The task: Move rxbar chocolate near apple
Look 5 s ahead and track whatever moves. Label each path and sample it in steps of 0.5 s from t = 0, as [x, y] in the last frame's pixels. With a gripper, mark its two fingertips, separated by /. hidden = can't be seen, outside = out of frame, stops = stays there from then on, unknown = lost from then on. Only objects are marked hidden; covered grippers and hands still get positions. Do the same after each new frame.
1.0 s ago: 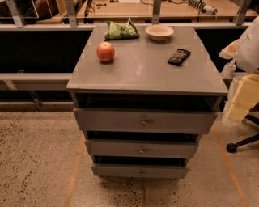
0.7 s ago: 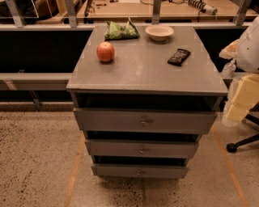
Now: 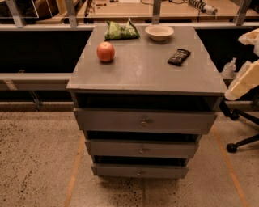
robot gripper with yellow fingers: [228, 97]/[240, 39] [227, 84]/[246, 33] [221, 81]/[242, 34] [192, 75]/[220, 39] [176, 73]/[206, 44] [170, 75]/[200, 49] [166, 76]/[197, 51] [159, 77]/[193, 53] [153, 76]/[189, 54] stops

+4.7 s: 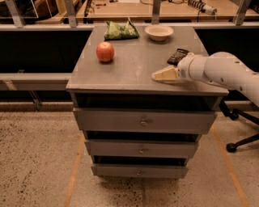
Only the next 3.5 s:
robot gripper with yellow fingers: [153, 76]/[189, 54] [153, 76]/[189, 54] [153, 76]/[185, 55] [154, 75]/[179, 57] [156, 71]/[172, 60] [158, 68]/[181, 56] [161, 66]/[189, 53] [163, 65]/[195, 50]

